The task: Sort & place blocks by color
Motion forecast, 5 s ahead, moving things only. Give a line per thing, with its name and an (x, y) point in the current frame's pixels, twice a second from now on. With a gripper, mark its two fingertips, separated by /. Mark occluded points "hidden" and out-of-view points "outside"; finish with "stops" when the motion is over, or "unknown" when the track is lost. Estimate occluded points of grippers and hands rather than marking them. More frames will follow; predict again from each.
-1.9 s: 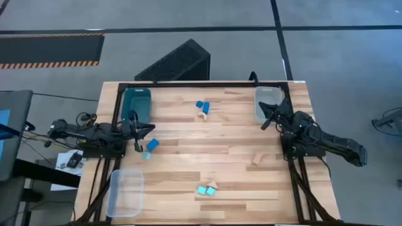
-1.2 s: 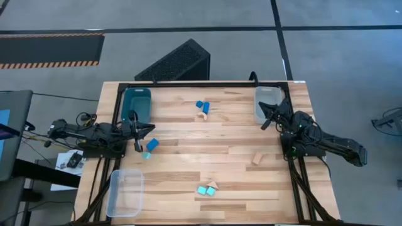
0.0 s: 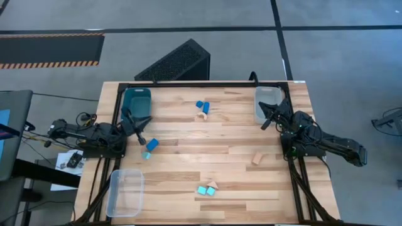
blue cylinder block: (206, 107) (206, 107) (206, 107) (206, 107) (206, 107) (206, 107) (206, 107) (206, 107) (206, 107) (206, 107) (213, 113)
robot's left gripper: (152, 117)/(152, 117) (144, 106)/(144, 106) (149, 111)/(149, 112) (148, 110)/(148, 111) (158, 107)/(159, 108) (163, 107)/(163, 107) (162, 106)/(163, 106) (162, 102)/(165, 106) (193, 95)/(196, 101) (202, 99)/(205, 104) (198, 98)/(202, 103)
robot's right gripper: (259, 104)/(259, 103) (259, 104)/(259, 103) (259, 103)/(259, 103) (259, 101)/(260, 100) (241, 94)/(246, 90) (213, 99)/(215, 91) (205, 103)/(204, 96) (206, 100)/(209, 93) (217, 92)/(221, 88) (224, 90)/(229, 85) (226, 91)/(231, 86)

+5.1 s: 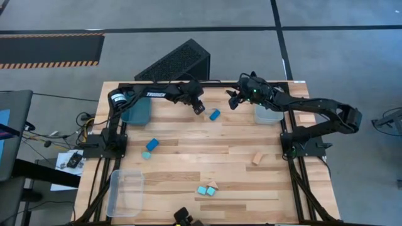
robot's left gripper: (196, 98)/(200, 104) (197, 101)/(200, 104) (178, 89)/(181, 92) (144, 92)/(147, 94) (138, 98)/(143, 100) (136, 101)/(143, 103) (153, 96)/(159, 100) (182, 90)/(186, 96) (207, 100)/(210, 106) (209, 104)/(213, 110) (211, 108)/(214, 114)
robot's right gripper: (226, 91)/(231, 86) (226, 91)/(230, 86) (225, 93)/(230, 88) (224, 95)/(228, 90) (224, 94)/(227, 90) (223, 96)/(226, 93) (222, 98)/(224, 94) (221, 93)/(223, 90) (226, 87)/(229, 84) stops

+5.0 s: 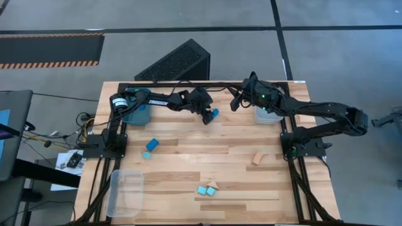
blue cylinder block: (214, 114) (211, 111) (213, 112) (212, 112) (211, 110) hidden hidden (200, 112) (201, 110) (201, 108) (199, 104)
robot's left gripper: (211, 108)/(214, 114) (211, 105)/(215, 112) (210, 105)/(213, 112) (210, 106)/(214, 112) (209, 101)/(213, 108) (211, 106)/(215, 115) (204, 107)/(207, 115) (200, 96)/(203, 103) (201, 103)/(203, 111) (199, 101)/(200, 109) (196, 102)/(197, 106)

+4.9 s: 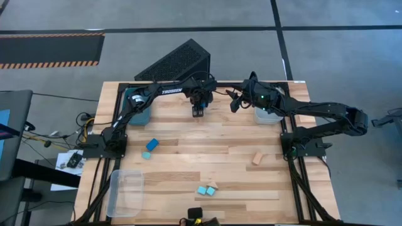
blue cylinder block: (200, 105) (197, 97) hidden hidden hidden hidden hidden (142, 113) stops
robot's left gripper: (198, 102)/(198, 108) (192, 93)/(194, 97) (165, 93)/(167, 96) (140, 98)/(144, 100) (137, 102)/(141, 104) (138, 107)/(143, 110) (143, 97)/(150, 101) (146, 75)/(153, 78) (147, 74)/(155, 77) (149, 76)/(156, 80) (146, 84)/(153, 88)
robot's right gripper: (226, 90)/(230, 85) (224, 93)/(229, 87) (224, 96)/(228, 90) (223, 95)/(228, 89) (223, 96)/(227, 91) (222, 98)/(226, 92) (218, 101)/(223, 96) (220, 94)/(225, 89) (221, 91)/(225, 86) (219, 91)/(224, 87) (205, 95)/(209, 90)

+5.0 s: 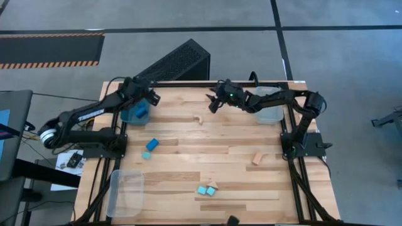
blue rectangular block: (152, 144) (152, 144) (152, 144) (152, 146) (152, 148) (153, 150) (156, 152) (160, 154) (163, 155) (162, 153) (161, 151)
robot's left gripper: (146, 84)/(153, 88) (157, 109)/(162, 115) (146, 109)/(152, 114) (140, 104)/(147, 108) (137, 101)/(145, 104) (137, 101)/(145, 105) (138, 102)/(146, 105) (138, 102)/(146, 106) (139, 102)/(147, 106) (140, 103)/(148, 107) (146, 111)/(152, 116)
robot's right gripper: (205, 95)/(209, 90) (186, 118)/(188, 110) (163, 139)/(162, 128) (153, 150)/(150, 140) (155, 147)/(152, 137) (160, 155)/(157, 146) (164, 159)/(161, 150) (161, 160)/(157, 151) (163, 161)/(160, 153) (165, 157)/(164, 152) (163, 154)/(163, 149)

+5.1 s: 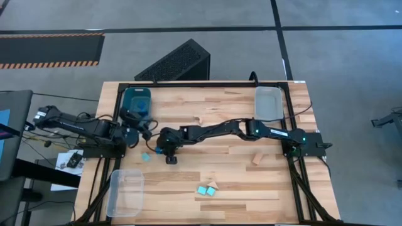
blue rectangular block: (161, 150) (168, 147) (176, 143) (178, 143) (178, 146) (178, 146) (178, 146) (178, 146) (179, 147) (176, 140) (168, 122)
robot's left gripper: (146, 113)/(152, 118) (149, 121)/(155, 128) (166, 132)/(170, 140) (173, 139)/(175, 148) (175, 143)/(175, 150) (175, 144)/(175, 149) (175, 143)/(175, 150) (175, 144)/(176, 150) (178, 144)/(178, 151) (178, 144)/(178, 149) (170, 126)/(172, 130)
robot's right gripper: (163, 155)/(163, 150) (170, 148)/(170, 143) (175, 144)/(175, 139) (175, 147)/(175, 142) (175, 151)/(175, 145) (176, 151)/(175, 145) (176, 151)/(175, 145) (176, 151)/(175, 144) (177, 151)/(176, 145) (177, 150)/(177, 143) (184, 133)/(187, 125)

